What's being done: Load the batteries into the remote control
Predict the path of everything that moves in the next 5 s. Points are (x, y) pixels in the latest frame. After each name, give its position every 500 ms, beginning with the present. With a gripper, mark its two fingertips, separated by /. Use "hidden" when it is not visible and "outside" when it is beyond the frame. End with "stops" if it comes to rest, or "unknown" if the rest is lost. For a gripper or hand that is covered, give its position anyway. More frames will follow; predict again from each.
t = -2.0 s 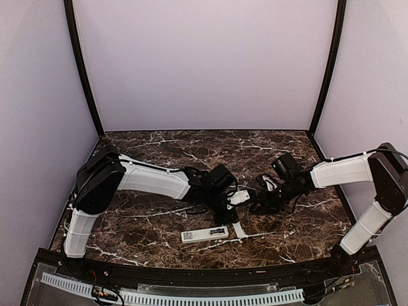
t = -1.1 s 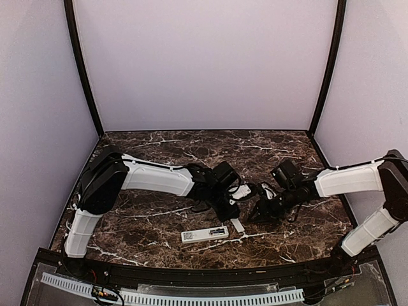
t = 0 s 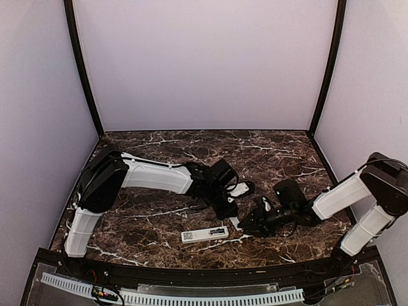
white battery cover: (235, 222) (235, 222) (235, 222) (236, 221) (234, 203) (229, 186) (223, 179) (223, 174) (221, 172) (220, 171) (218, 164)
robot's left gripper: (234, 215)/(234, 215) (234, 215)/(234, 216) (234, 215)/(234, 215) (231, 210)/(233, 214) (219, 195)/(222, 202) (217, 164)/(220, 194) (217, 160)/(219, 176) (214, 167)/(215, 184) (215, 163)/(216, 173) (220, 167)/(220, 169) (223, 171)/(223, 172)
robot's right gripper: (239, 226)/(244, 231) (237, 224)/(241, 228) (239, 227)/(239, 227) (239, 225)/(239, 225) (241, 212)/(241, 212) (233, 181)/(233, 181) (230, 186)/(230, 186) (228, 179)/(228, 179) (226, 175)/(226, 175) (225, 176)/(225, 176) (225, 163)/(230, 168)

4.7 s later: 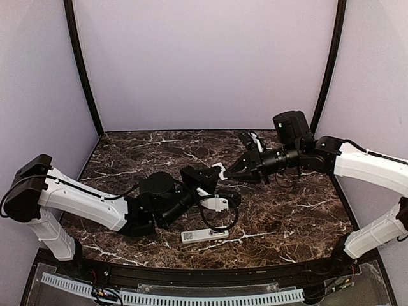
white battery cover: (220, 171) (217, 158) (218, 151) (219, 152) (219, 151) (220, 151) (225, 162) (226, 176) (222, 184) (220, 181) (218, 167)
robot's left gripper: (220, 168)/(220, 169) (221, 159)/(222, 160) (223, 154)/(223, 155) (225, 156)/(225, 157) (225, 154)/(225, 155) (225, 154)/(225, 155) (216, 150)/(218, 175) (218, 169)/(217, 183) (223, 184)/(222, 189) (222, 186)/(222, 187) (220, 168)/(220, 168)
robot's right gripper: (224, 175)/(226, 177) (244, 133)/(246, 133) (240, 144)/(237, 138) (234, 157)/(231, 151) (230, 160)/(230, 158) (229, 159)/(229, 159) (236, 171)/(236, 171) (237, 190)/(237, 190) (235, 189)/(235, 189) (234, 190)/(233, 184) (228, 171)/(228, 165)

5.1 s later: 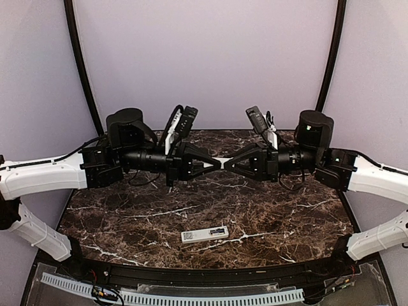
white battery cover: (217, 163) (218, 164) (236, 193) (226, 220) (221, 224) (219, 227) (218, 230) stops
robot's left gripper: (220, 165)/(220, 165) (220, 160)/(220, 170) (189, 192)/(195, 222) (184, 224)/(185, 251) (188, 228)/(190, 247) (188, 232)/(190, 248) (188, 232)/(190, 248) (189, 231)/(190, 249) (212, 222)/(214, 236) (216, 227)/(217, 239) (216, 229)/(217, 237)
robot's right gripper: (225, 165)/(224, 162) (224, 164)/(224, 164) (239, 192)/(239, 192) (228, 219)/(228, 219) (222, 223)/(222, 223) (221, 226)/(221, 226) (220, 228)/(221, 228) stops

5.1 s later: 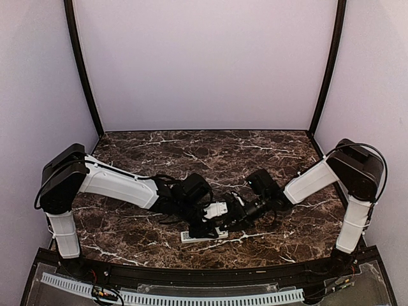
robot's left gripper: (216, 229)/(217, 237) (216, 229)/(217, 237) (216, 229)/(217, 237) (216, 229)/(217, 237) (216, 229)/(217, 237) (216, 229)/(217, 237) (210, 228)/(211, 241) (187, 221)/(190, 226) (173, 232)/(177, 235) (173, 234)/(177, 238) (174, 235)/(177, 239)
robot's right gripper: (221, 230)/(221, 230) (222, 228)/(224, 229) (224, 226)/(224, 226) (226, 227)/(227, 228) (228, 229)/(231, 230) (228, 228)/(231, 230) (228, 222)/(234, 224) (238, 221)/(238, 221) (218, 223)/(218, 223) (216, 230)/(216, 230) (215, 231)/(215, 231)

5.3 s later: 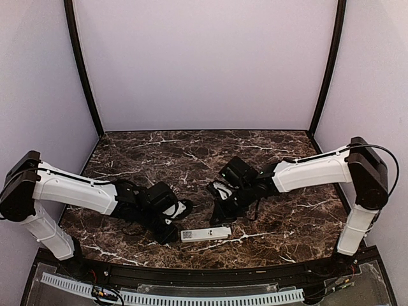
robot's right gripper: (211, 224)/(211, 224) (238, 223)/(238, 223) (237, 232)/(237, 232) (232, 233)/(232, 233) (231, 233)/(231, 233) (240, 231)/(240, 231) (210, 224)/(210, 224) (212, 230)/(212, 230) (211, 231)/(211, 231) (229, 213)/(229, 213) (237, 230)/(237, 230)

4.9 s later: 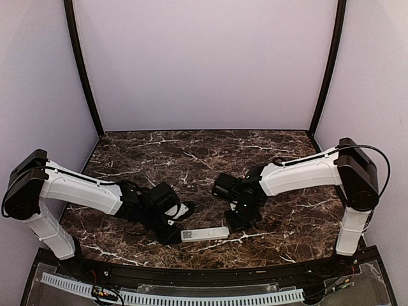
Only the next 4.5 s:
white remote control: (205, 235) (205, 235) (204, 235) (204, 235) (203, 227) (200, 210) (197, 194) (186, 161) (180, 143) (177, 154)
white battery cover: (219, 232) (219, 232) (217, 233) (217, 233) (216, 228) (214, 215) (211, 202) (195, 177) (186, 163) (179, 170)
robot's left gripper: (177, 239)/(180, 242) (177, 238)/(180, 242) (177, 239)/(180, 243) (176, 238)/(180, 242) (160, 204)/(173, 215) (145, 187)/(161, 197) (144, 178)/(159, 189) (173, 152)/(179, 170) (190, 150)/(191, 157) (183, 151)/(188, 154)
robot's right gripper: (239, 229)/(239, 229) (236, 231)/(236, 231) (229, 233)/(229, 233) (236, 228)/(236, 227) (199, 226)/(208, 207) (193, 238)/(195, 227) (189, 221)/(191, 214) (178, 136)/(179, 131) (177, 134)/(176, 129) (186, 125)/(199, 120)

